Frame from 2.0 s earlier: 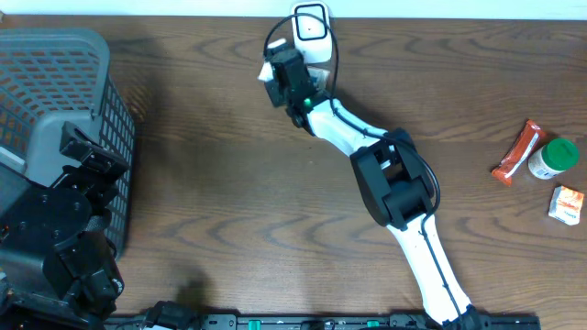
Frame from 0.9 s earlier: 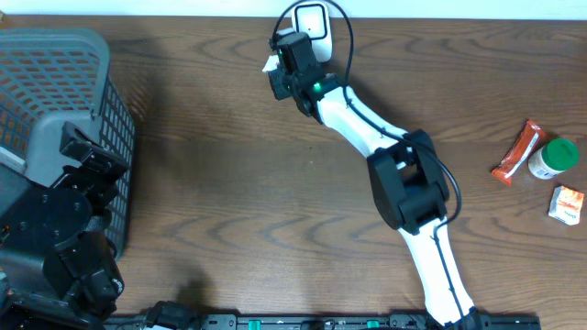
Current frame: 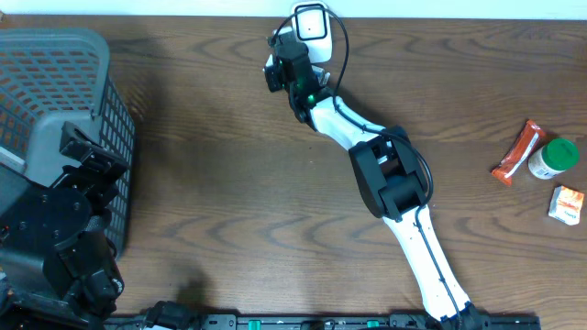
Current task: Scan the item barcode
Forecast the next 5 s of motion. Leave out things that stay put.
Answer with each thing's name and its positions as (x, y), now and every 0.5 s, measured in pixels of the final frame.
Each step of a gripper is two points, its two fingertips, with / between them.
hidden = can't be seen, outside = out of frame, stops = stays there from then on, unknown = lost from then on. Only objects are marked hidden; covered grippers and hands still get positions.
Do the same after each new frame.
white and blue Panadol box: (297, 72) (298, 74) hidden (309, 107) (310, 107) (310, 110) (311, 114) (308, 135) (302, 150) stops
robot's right gripper: (275, 54)/(275, 54) (282, 62)/(282, 62) (285, 92)/(285, 92) (273, 105)/(301, 92) (302, 120)/(321, 85) (296, 123)/(307, 88) (296, 121)/(302, 99) (293, 139)/(305, 125) (280, 148)/(300, 135) (270, 154)/(298, 130) (274, 158)/(297, 136)

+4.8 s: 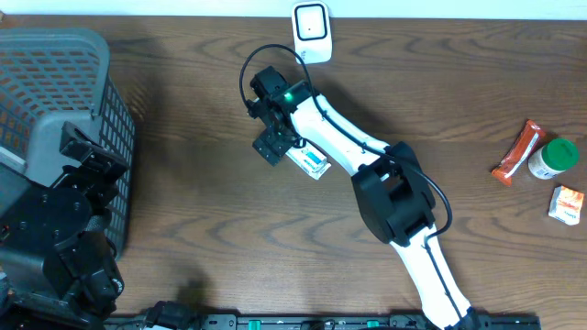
white and blue Panadol box: (301, 153) (301, 156) (303, 147) hidden hidden hidden (309, 12) (306, 26) (326, 48) (376, 78) (427, 107)
robot's right gripper: (269, 157)/(297, 131) (280, 155)/(293, 142) (290, 152)/(300, 144) (286, 116)/(294, 107) (294, 69)/(301, 59) (307, 25)/(314, 14) (298, 0)/outside (291, 21)/(294, 10) (297, 45)/(301, 34) (327, 93)/(335, 83) (423, 100)/(436, 95)

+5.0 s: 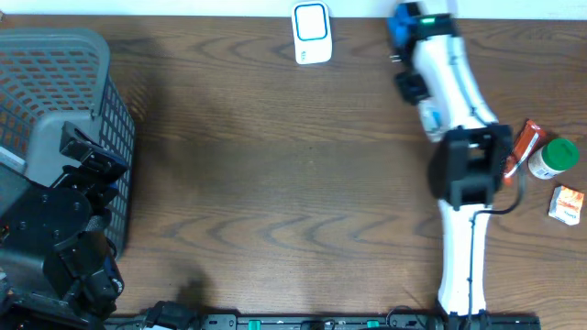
white and blue Panadol box: (427, 107) (449, 118) (472, 129) (486, 136) stops
robot's right gripper: (423, 100)/(436, 95) (477, 120)/(520, 128) (482, 72)/(528, 93) (485, 104)/(542, 114) (509, 207)/outside (518, 241)/outside (522, 258)/outside (469, 182)/(544, 172) (433, 183)/(489, 176) (425, 188)/(474, 183) (425, 188)/(474, 183)

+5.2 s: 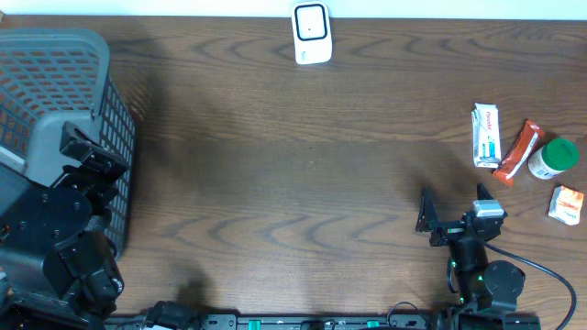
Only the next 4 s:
robot's left gripper: (19, 181)/(70, 128) (34, 185)/(80, 134) (109, 189)/(147, 161) (119, 202)/(160, 178) (127, 201)/(169, 181) (130, 199)/(174, 182) stops

